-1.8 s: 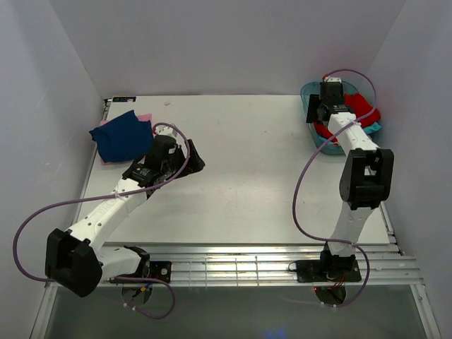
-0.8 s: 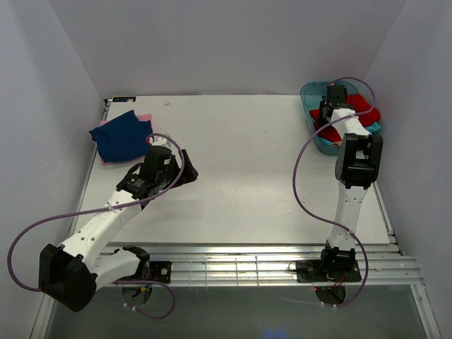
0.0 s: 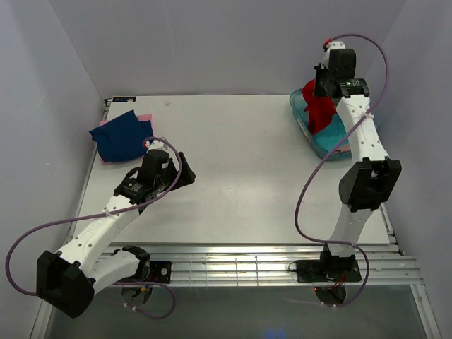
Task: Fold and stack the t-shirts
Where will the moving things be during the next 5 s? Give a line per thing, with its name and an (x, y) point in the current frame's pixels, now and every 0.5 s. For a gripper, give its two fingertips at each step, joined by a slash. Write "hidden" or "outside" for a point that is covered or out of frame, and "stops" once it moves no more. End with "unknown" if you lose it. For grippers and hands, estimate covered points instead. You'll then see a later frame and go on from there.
red t-shirt: (320, 106) (261, 155) (251, 196) (251, 196) (251, 196) (249, 193) (215, 157) (226, 178) (231, 182) stops
left gripper: (196, 176)/(192, 183) (194, 174)/(191, 182) (196, 174)/(192, 182) (198, 179)/(194, 185) (198, 182)/(194, 189) (194, 179)/(191, 186) (191, 171)/(188, 180) (191, 168)/(194, 179) (190, 146)/(186, 156) (175, 164)/(174, 172) (171, 177)/(167, 183)
right gripper: (316, 93)/(320, 95) (284, 132)/(293, 132) (272, 174)/(284, 173) (251, 189)/(263, 186) (236, 196)/(244, 193) (229, 170)/(233, 170) (258, 124)/(260, 128) (277, 188)/(280, 191) (247, 180)/(259, 176) (203, 157)/(214, 152) (193, 154)/(204, 149)

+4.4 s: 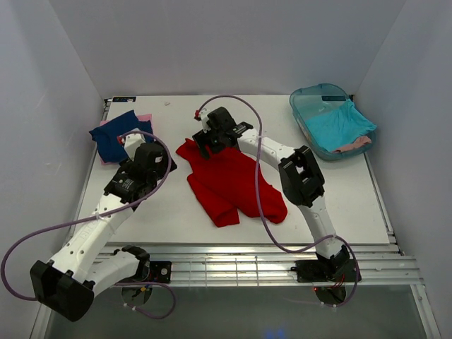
red t-shirt: (231, 182) (231, 182) (231, 182) (234, 181) (243, 180) (252, 185) (256, 189) (256, 190) (256, 190) (249, 176) (241, 164)
left gripper: (175, 162)/(174, 170) (172, 175)/(168, 182) (167, 184)/(163, 190) (172, 180)/(167, 187) (194, 171)/(190, 177) (217, 157)/(212, 162) (232, 158)/(222, 165) (234, 167)/(224, 174) (230, 172)/(225, 175) (214, 165)/(211, 168) (195, 162)/(193, 166)
right gripper: (205, 157)/(215, 153) (195, 155)/(205, 150) (191, 153)/(196, 153) (209, 138)/(212, 140) (258, 150)/(262, 153) (287, 168)/(291, 170) (292, 181)/(296, 182) (291, 184)/(294, 185) (289, 184)/(292, 185) (288, 163)/(292, 165) (288, 147)/(291, 150)

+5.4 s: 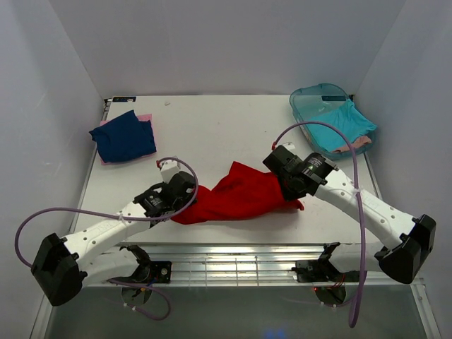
red t-shirt: (240, 196) (240, 196) (239, 197) (238, 196) (234, 189) (230, 182) (227, 177) (227, 177) (227, 177) (228, 177) (224, 172)
left gripper: (196, 200)/(193, 203) (202, 193)/(197, 200) (208, 192)/(204, 197) (210, 191)/(207, 196) (201, 192)/(197, 197) (191, 194)/(187, 198) (185, 195)/(180, 200) (190, 197)/(182, 204) (196, 192)/(188, 199) (195, 193)/(191, 196) (183, 186)/(180, 189)
right gripper: (285, 198)/(289, 200) (285, 202)/(289, 203) (284, 204)/(288, 204) (283, 204)/(286, 205) (281, 201)/(285, 202) (280, 197)/(284, 199) (279, 196)/(282, 197) (279, 201)/(283, 202) (280, 202)/(283, 203) (281, 202)/(284, 203) (284, 188)/(287, 189)

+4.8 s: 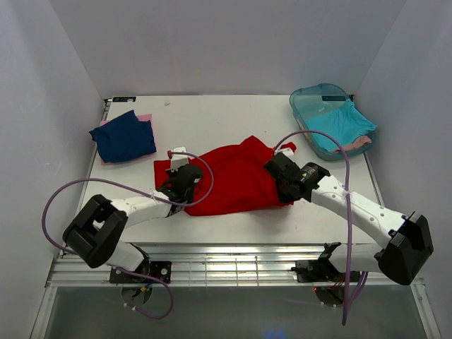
red t-shirt: (228, 177) (219, 165) (223, 161) (236, 154) (235, 142) (238, 106) (237, 142) (223, 161) (228, 182) stops
left gripper: (195, 192)/(192, 195) (164, 176)/(162, 179) (133, 134)/(132, 140) (126, 92)/(125, 98) (178, 78)/(176, 82) (187, 83)/(185, 86) (184, 170)/(182, 173) (172, 180)/(169, 183) (170, 177)/(162, 185) (193, 172)/(183, 177) (200, 167)/(191, 173)
right gripper: (282, 201)/(285, 202) (286, 169)/(290, 171) (320, 130)/(323, 134) (339, 100)/(341, 105) (290, 76)/(293, 80) (282, 77)/(284, 81) (273, 161)/(276, 162) (261, 202)/(265, 202) (260, 226)/(272, 222) (260, 216)/(271, 214) (258, 202)/(268, 200)

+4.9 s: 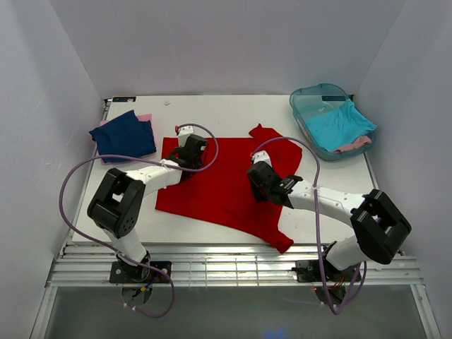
red t-shirt: (229, 184) (229, 184) (229, 184) (233, 186) (236, 188) (237, 189) (236, 187) (240, 177) (239, 158) stops
left gripper: (201, 167)/(191, 173) (199, 170)/(192, 175) (196, 172)/(193, 175) (193, 173)/(189, 176) (192, 172)/(189, 175) (193, 163)/(189, 166) (192, 159)/(189, 162) (190, 156)/(187, 158) (190, 141)/(186, 144) (185, 135)/(174, 139) (182, 152)/(172, 156)
right gripper: (258, 201)/(268, 199) (260, 207)/(267, 205) (268, 211)/(272, 210) (290, 219)/(294, 220) (286, 215)/(299, 216) (284, 193)/(295, 193) (281, 174)/(286, 174) (274, 149)/(279, 149) (274, 131)/(278, 131) (273, 119)/(285, 119) (267, 170)/(279, 168)

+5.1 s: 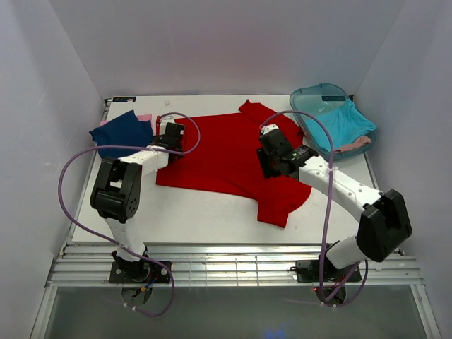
left gripper: (182, 154)/(172, 158) (181, 157)/(172, 161) (180, 160)/(171, 165) (177, 161)/(169, 164) (172, 165)/(167, 167) stops
right gripper: (266, 177)/(278, 174) (268, 198)/(281, 195) (273, 207)/(285, 204) (277, 225)/(289, 222) (279, 230)/(288, 228) (276, 225)/(281, 226) (277, 214)/(281, 215) (266, 213)/(270, 212) (268, 213)/(277, 211) (267, 220)/(274, 218) (263, 217)/(268, 217)

